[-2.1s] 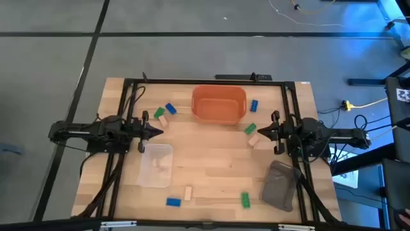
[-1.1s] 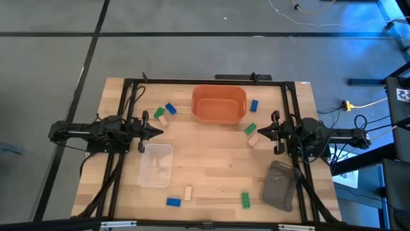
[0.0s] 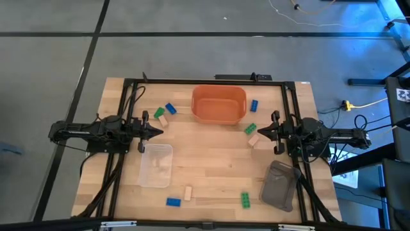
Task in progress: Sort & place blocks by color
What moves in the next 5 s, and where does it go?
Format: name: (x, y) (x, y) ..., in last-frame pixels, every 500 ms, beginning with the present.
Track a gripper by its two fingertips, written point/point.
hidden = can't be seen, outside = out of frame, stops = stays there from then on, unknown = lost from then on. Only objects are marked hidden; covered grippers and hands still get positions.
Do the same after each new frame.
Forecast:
robot's right gripper: (258, 131)/(258, 131) (258, 131)/(258, 131) (258, 131)/(258, 131) (258, 131)/(258, 131) (276, 116)/(276, 115) (287, 96)/(287, 95) (264, 89)/(265, 88) (259, 90)/(267, 91) (256, 100)/(264, 101) (247, 99)/(255, 101) (246, 101)/(253, 103)

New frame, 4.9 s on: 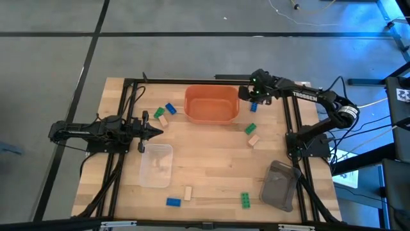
blue toy brick: (254, 105) (254, 105) (254, 105) (254, 106) (258, 107) (254, 102) (240, 97) (237, 97) (235, 97) (233, 97) (220, 103)
robot's left gripper: (163, 133)/(163, 133) (163, 133)/(163, 133) (163, 133)/(163, 133) (163, 133)/(163, 133) (163, 133)/(163, 133) (163, 133)/(163, 133) (163, 132)/(163, 132) (159, 124)/(159, 124) (158, 101)/(158, 103) (183, 92)/(185, 101) (208, 95)/(210, 105)
robot's right gripper: (243, 100)/(250, 102) (252, 100)/(260, 101) (252, 103)/(260, 104) (251, 106)/(259, 107) (255, 109)/(260, 109) (254, 101)/(259, 100) (236, 97)/(236, 94) (236, 99)/(237, 96) (236, 101)/(236, 98) (233, 100)/(233, 96) (219, 107)/(218, 102)

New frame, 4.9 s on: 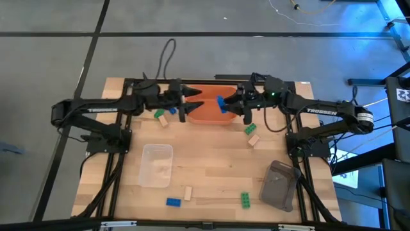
blue toy brick: (222, 104) (217, 102) (213, 105) (213, 105) (206, 98) (194, 98) (190, 100) hidden hidden hidden (204, 111)
robot's left gripper: (203, 93)/(205, 102) (215, 98)/(216, 107) (215, 98)/(217, 108) (216, 99)/(216, 105) (209, 94)/(210, 98) (194, 92)/(194, 97) (190, 96)/(191, 100) (196, 89)/(198, 94) (203, 99)/(206, 103) (203, 101)/(206, 105) (204, 96)/(207, 102)
robot's right gripper: (221, 107)/(220, 102) (217, 106)/(217, 100) (213, 108)/(213, 103) (213, 109)/(213, 103) (221, 108)/(222, 97) (240, 104)/(243, 95) stops

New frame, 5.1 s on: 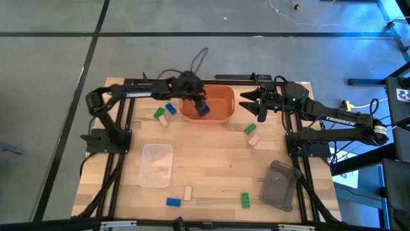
blue toy brick: (170, 108) (170, 108) (170, 108) (170, 108) (170, 108) (170, 108) (170, 108) (172, 98) (175, 84) (177, 71) (192, 94)
robot's left gripper: (203, 92)/(207, 98) (180, 94)/(181, 102) (173, 100)/(170, 107) (169, 101)/(166, 107) (170, 106)/(166, 112) (173, 104)/(169, 110) (173, 106)/(169, 112) (171, 106)/(168, 110) (163, 70)/(165, 75) (179, 71)/(181, 75) (194, 94)/(195, 97)

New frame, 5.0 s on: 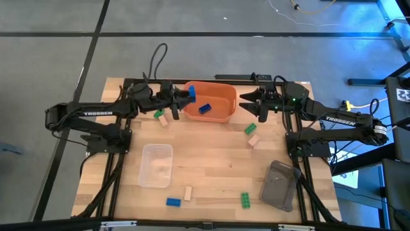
blue toy brick: (192, 94) (208, 105) (218, 109) (220, 110) (220, 110) (231, 103) (242, 99) (233, 100) (225, 100) (217, 101) (219, 100)
robot's left gripper: (194, 94)/(195, 97) (210, 103)/(211, 107) (221, 111)/(222, 116) (222, 110)/(222, 114) (222, 110)/(222, 114) (204, 95)/(205, 102) (179, 83)/(182, 91) (177, 82)/(180, 90) stops
robot's right gripper: (239, 104)/(240, 96) (226, 108)/(226, 98) (220, 110)/(221, 100) (220, 112)/(220, 104) (220, 110)/(220, 105) (232, 102)/(232, 98) (242, 98)/(242, 94) (233, 96)/(234, 92) (212, 103)/(214, 98) stops

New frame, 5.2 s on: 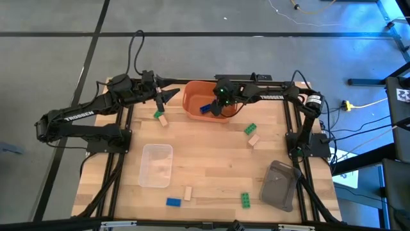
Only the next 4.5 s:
robot's left gripper: (177, 81)/(180, 89) (177, 81)/(180, 89) (179, 86)/(181, 95) (179, 86)/(180, 94) (179, 85)/(180, 94) (181, 95)/(181, 104) (179, 147)/(174, 158) (180, 192)/(176, 205) (178, 200)/(174, 211) (178, 199)/(173, 210)
robot's right gripper: (212, 104)/(217, 99) (213, 102)/(218, 94) (229, 109)/(231, 100) (235, 106)/(236, 97) (235, 106)/(236, 97) (235, 106)/(236, 97) (235, 102)/(237, 94) (235, 102)/(237, 94) (235, 107)/(238, 99) (235, 107)/(238, 99)

